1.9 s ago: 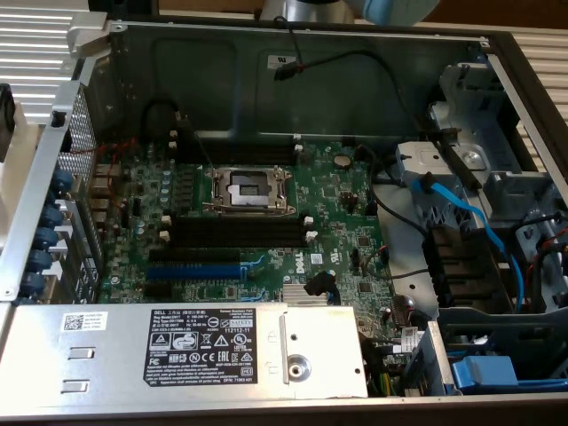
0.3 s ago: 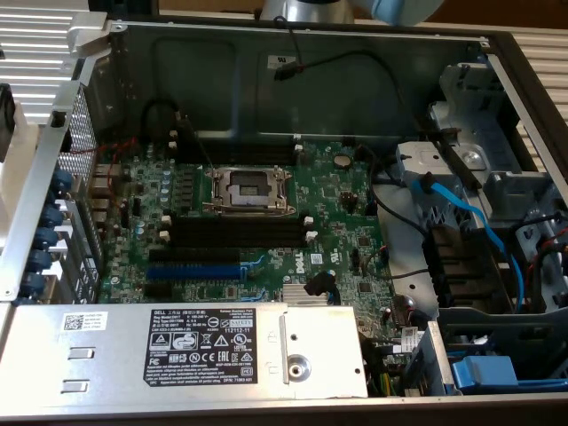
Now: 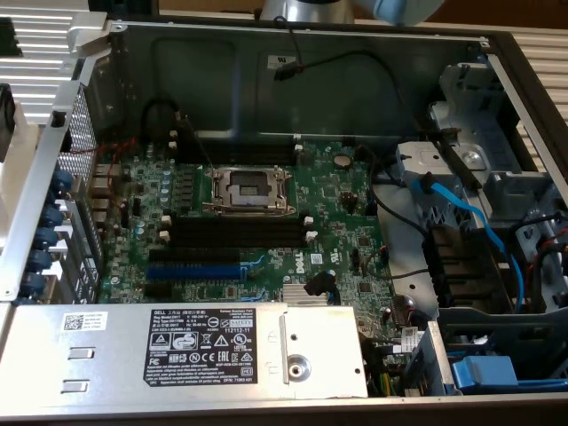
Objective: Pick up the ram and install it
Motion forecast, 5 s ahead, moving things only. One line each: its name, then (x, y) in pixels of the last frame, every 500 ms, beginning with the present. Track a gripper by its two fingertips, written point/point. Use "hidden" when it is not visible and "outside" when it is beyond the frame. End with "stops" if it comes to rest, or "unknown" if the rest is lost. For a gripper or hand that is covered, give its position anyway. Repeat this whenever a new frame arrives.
green RAM stick: (9, 38) (24, 38) (37, 39) (48, 42) (59, 43) (74, 45) (104, 46) (138, 47) (173, 49) (206, 50) (229, 52)
gripper: outside outside outside (10, 39)/(10, 40) (44, 40)/(44, 41) (77, 40)/(77, 42) (110, 41)/(110, 43) (142, 41)/(142, 43) (174, 42)/(174, 44) (214, 43)/(215, 44) (230, 44)/(231, 46)

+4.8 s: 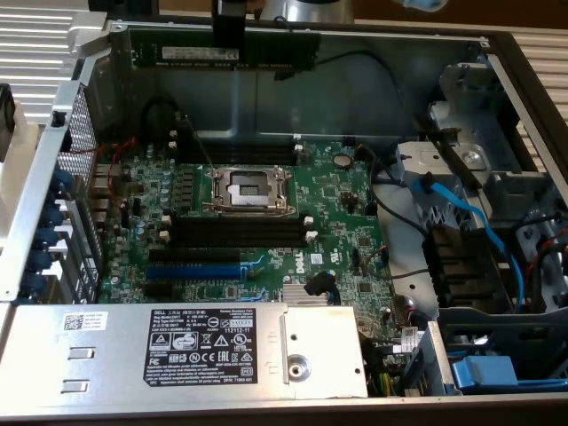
green RAM stick: (225, 51) (234, 54) (243, 58) (248, 62) (251, 66) (252, 68) (251, 68) (250, 68) stops
gripper: (227, 43)/(228, 45) (235, 47)/(235, 48) (245, 53)/(245, 54) (251, 58)/(251, 60) (252, 63)/(252, 65) (252, 65)/(252, 67) (250, 65)/(251, 67) stops

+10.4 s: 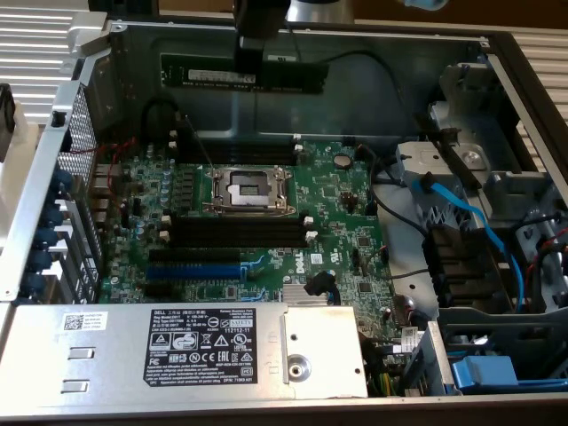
green RAM stick: (244, 74) (243, 76) (243, 80) (245, 84) (247, 89) (249, 94) (251, 99) (252, 101) (252, 103) stops
gripper: (244, 72)/(244, 74) (243, 75)/(243, 76) (242, 79)/(243, 80) (243, 81)/(243, 83) (247, 87)/(247, 88) (250, 92)/(250, 94) (251, 97)/(252, 98) (252, 99)/(253, 100) (252, 102)/(253, 103) stops

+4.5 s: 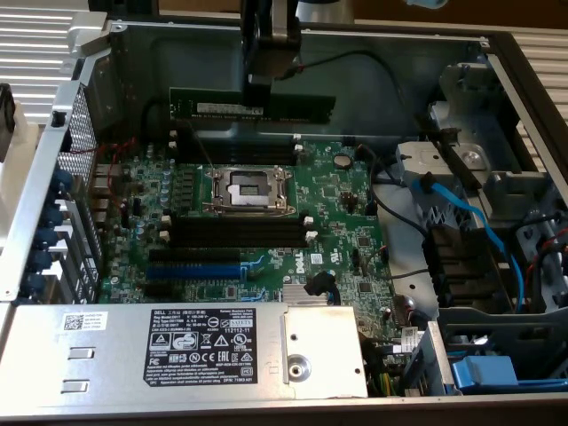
green RAM stick: (252, 106) (252, 106) (252, 106) (252, 106) (252, 108) (252, 111) (251, 116) (251, 122) (250, 128) (249, 135) (247, 135)
gripper: (252, 103)/(253, 105) (252, 103)/(253, 105) (253, 103)/(253, 105) (252, 104)/(253, 105) (253, 106)/(253, 107) (253, 109)/(253, 111) (252, 114)/(253, 116) (252, 118)/(253, 120) (256, 125)/(256, 127) (254, 134)/(254, 136) (244, 133)/(245, 135)

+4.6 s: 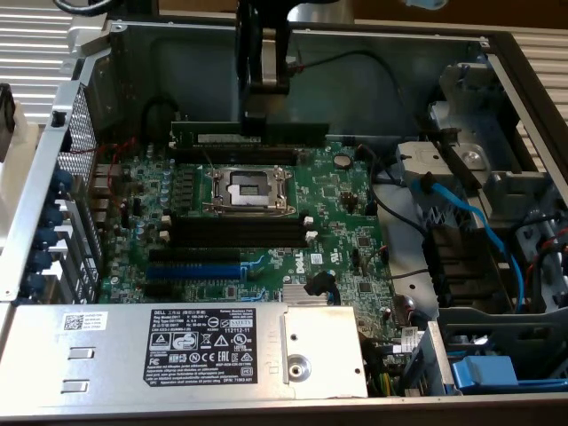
green RAM stick: (248, 136) (246, 135) (244, 135) (241, 134) (239, 133) (236, 132) (232, 131) (229, 129) stops
gripper: (251, 134)/(252, 136) (244, 133)/(245, 135) (245, 134)/(246, 136) (245, 134)/(246, 136) (242, 132)/(242, 134) (231, 130)/(232, 132) (228, 129)/(228, 131) stops

